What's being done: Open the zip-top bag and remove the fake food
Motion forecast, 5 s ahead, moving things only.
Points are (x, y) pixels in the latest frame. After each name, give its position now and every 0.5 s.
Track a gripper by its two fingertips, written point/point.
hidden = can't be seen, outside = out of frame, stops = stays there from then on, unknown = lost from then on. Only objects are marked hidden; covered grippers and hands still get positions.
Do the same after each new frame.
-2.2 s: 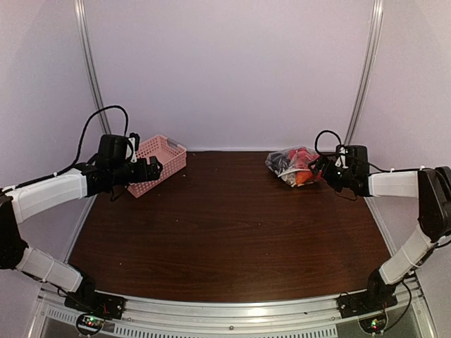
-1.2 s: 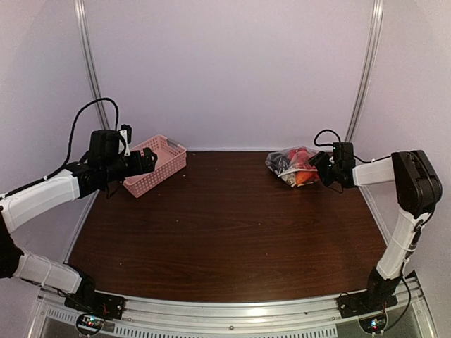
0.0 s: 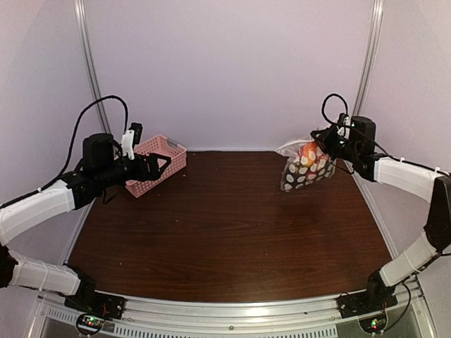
clear polka-dot zip-top bag: (306, 164) (285, 174) (267, 181) (260, 189) (253, 196) (239, 203) (228, 213) (227, 220) (225, 221) (223, 223) (219, 227)
orange-red fake mango: (308, 154) (288, 166) (269, 182) (260, 188) (250, 193) (233, 202) (219, 212) (218, 218) (216, 219) (214, 221) (212, 227)
red fake apple: (318, 151) (299, 162) (279, 177) (272, 183) (268, 186) (260, 195) (248, 211) (247, 220) (246, 221) (244, 222) (239, 225)
bunch of small red fake fruits: (312, 166) (292, 178) (273, 189) (265, 197) (257, 206) (242, 216) (228, 227) (225, 234) (224, 235) (223, 237) (223, 240)
dark green fake vegetable: (300, 178) (275, 190) (253, 200) (246, 207) (237, 214) (222, 222) (213, 231) (214, 236) (214, 238) (219, 241) (229, 246)
robot's left gripper: (150, 159)/(171, 160) (206, 148)/(224, 168) (241, 159)/(252, 181) (252, 169)/(256, 177) (247, 172)/(248, 173) (222, 174)/(222, 174) (210, 185)/(210, 186) (209, 193)/(209, 194) (207, 191)/(207, 192) (207, 179)/(208, 191) (244, 176)/(242, 198)
robot's right gripper: (311, 134)/(311, 134) (295, 142)/(295, 142) (277, 159)/(277, 159) (268, 163)/(269, 163) (268, 158)/(279, 171) (278, 158)/(301, 156) (275, 208)/(288, 185) (267, 217)/(272, 202) (266, 215)/(268, 209) (262, 215)/(262, 215) (258, 217)/(258, 217)

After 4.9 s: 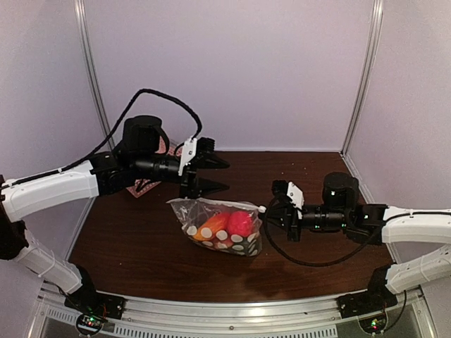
clear polka-dot zip-top bag: (219, 226) (219, 229) (219, 229) (219, 229) (221, 228) (224, 227) (230, 226) (235, 224) (243, 219) (261, 197) (274, 191)
orange-red fake mango: (212, 226) (210, 231) (210, 231) (211, 231) (213, 231) (216, 230) (222, 230) (229, 228) (238, 223) (254, 200) (268, 196)
red fake apple: (240, 224) (237, 227) (237, 227) (237, 227) (238, 226) (242, 224) (249, 221) (257, 219) (266, 214) (281, 192) (289, 190)
bunch of small red fake fruits: (223, 239) (223, 242) (223, 242) (223, 242) (225, 242) (228, 242) (236, 241) (243, 239) (250, 234) (267, 212) (278, 205)
dark green fake vegetable: (229, 246) (230, 247) (230, 247) (230, 247) (232, 247) (235, 247) (240, 247) (245, 245) (254, 241) (274, 221) (287, 212)
robot's left gripper: (229, 167)/(229, 188) (259, 197)/(256, 215) (261, 204)/(259, 217) (262, 211)/(261, 214) (254, 209)/(254, 213) (239, 203)/(238, 207) (216, 198)/(216, 201) (200, 197)/(201, 200) (190, 195)/(191, 198) (215, 163)/(216, 165) (234, 164)/(235, 166)
robot's right gripper: (258, 216)/(258, 216) (258, 218)/(258, 218) (258, 218)/(258, 218) (258, 218)/(258, 218) (263, 219)/(263, 219) (267, 215)/(267, 215) (275, 209)/(275, 209) (282, 203)/(282, 203) (288, 200)/(288, 200) (304, 170)/(304, 170) (300, 177)/(300, 177)

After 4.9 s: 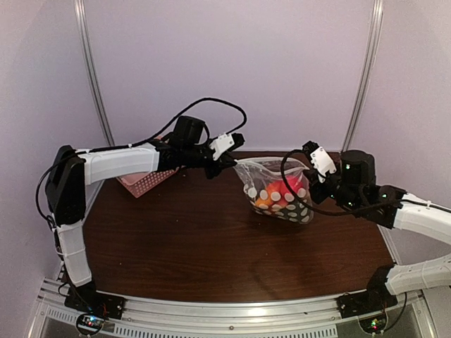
clear polka-dot zip-top bag: (276, 189) (259, 205) (251, 211) (247, 215) (245, 217) (251, 222) (254, 225) (253, 225) (252, 226) (248, 225) (247, 225)
orange-red fake mango: (269, 194) (259, 207) (250, 215) (243, 219) (237, 223) (235, 225) (235, 227) (234, 227) (231, 229) (227, 228) (226, 227)
red fake apple: (292, 187) (271, 215) (255, 226) (248, 234) (244, 236) (244, 237) (244, 238) (244, 239) (245, 240) (239, 242) (238, 241)
bunch of small red fake fruits: (280, 204) (268, 216) (266, 210) (262, 209) (260, 210) (261, 222) (261, 227) (261, 227) (260, 229) (259, 230) (257, 231)
dark green fake vegetable: (287, 212) hidden hidden hidden hidden (284, 228) (284, 227) (284, 227) (283, 229) (281, 231) (280, 232)
robot's left gripper: (234, 161)/(235, 164) (220, 175)/(224, 183) (185, 170)/(207, 178) (203, 210)/(213, 209) (215, 215)/(219, 214) (215, 217)/(215, 217) (219, 216)/(219, 216) (218, 217)/(218, 217) (212, 220)/(213, 220) (200, 227)/(204, 226) (212, 216)/(220, 218)
robot's right gripper: (304, 172)/(304, 172) (275, 208)/(275, 208) (256, 221)/(256, 221) (248, 231)/(248, 231) (245, 234)/(245, 234) (233, 223)/(245, 210) (219, 211)/(233, 200) (217, 219)/(231, 209) (228, 217)/(228, 217) (233, 218)/(233, 218) (223, 213)/(223, 213)

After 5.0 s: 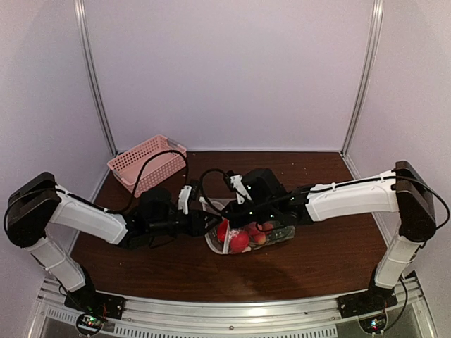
clear polka-dot zip-top bag: (247, 225) (249, 225) (249, 225) (249, 222) (251, 220) (251, 218) stops
orange-red fake mango: (225, 227) (228, 224) (228, 220) (219, 220) (206, 208) (179, 154) (162, 132) (157, 143) (159, 147) (161, 150) (163, 153)
dark green fake vegetable: (280, 232) (280, 232) (279, 232) (280, 230) (283, 228) (284, 227) (285, 225) stops
robot's left gripper: (212, 216)/(220, 218) (219, 226)/(230, 228) (222, 225)/(232, 227) (212, 223)/(221, 225) (197, 210)/(207, 212) (172, 156)/(182, 155) (157, 135)/(166, 132) (153, 148)/(160, 144) (157, 153)/(165, 149) (157, 157)/(165, 153) (151, 153)/(163, 146)
robot's right gripper: (223, 213)/(223, 213) (234, 217)/(234, 217) (231, 221)/(231, 221) (236, 215)/(236, 215) (238, 213)/(238, 213) (239, 209)/(239, 209) (240, 205)/(240, 205) stops

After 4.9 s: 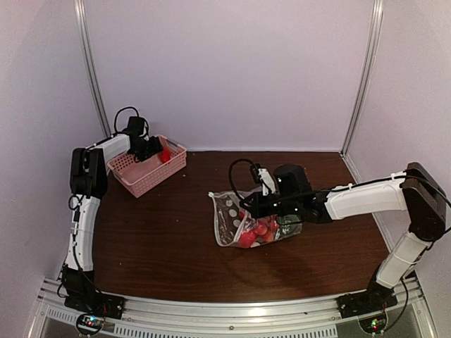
red fake apple: (247, 238) (247, 238) (247, 238) (247, 238) (248, 239) (250, 238) (251, 236) (244, 237) (232, 230) (208, 199) (172, 159)
robot's left gripper: (152, 156)/(164, 149) (145, 134)/(158, 127) (169, 163)/(182, 161) (196, 198)/(207, 201) (228, 229)/(238, 236) (239, 235)/(250, 245) (244, 235)/(254, 243) (239, 235)/(249, 242) (227, 234)/(237, 241) (198, 194)/(208, 198) (158, 154)/(168, 153)
robot's right gripper: (241, 204)/(241, 204) (241, 203)/(241, 203) (240, 203)/(240, 203) (240, 203)/(240, 203) (242, 207)/(242, 207) (245, 212)/(245, 212) (246, 214)/(246, 214) (246, 214)/(246, 214) (245, 211)/(245, 211) stops

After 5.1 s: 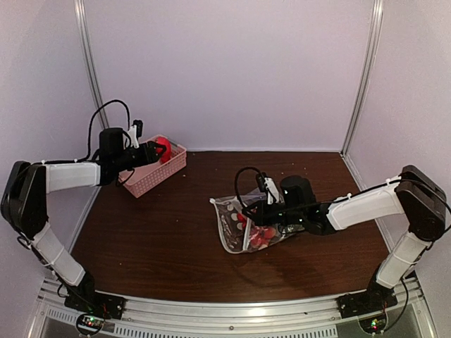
red fake apple: (161, 147) (163, 145) (167, 151) (166, 156) (164, 161) stops
bunch of small red fake fruits: (257, 230) (257, 230) (257, 230) (256, 229) (256, 229) (255, 228) (254, 226) (254, 226) (253, 226) (244, 224) (228, 220)
robot's left gripper: (155, 151)/(165, 148) (159, 148)/(169, 144) (162, 156)/(173, 152) (161, 159)/(174, 156) (150, 140)/(168, 135) (174, 190)/(191, 193) (203, 217)/(216, 224) (226, 225)/(236, 231) (233, 229)/(236, 230) (226, 222)/(228, 223) (210, 215)/(212, 216)
robot's right gripper: (244, 211)/(244, 211) (244, 210)/(244, 210) (243, 212)/(243, 212) (241, 209)/(241, 209) (241, 209)/(241, 209) (238, 202)/(238, 202) stops

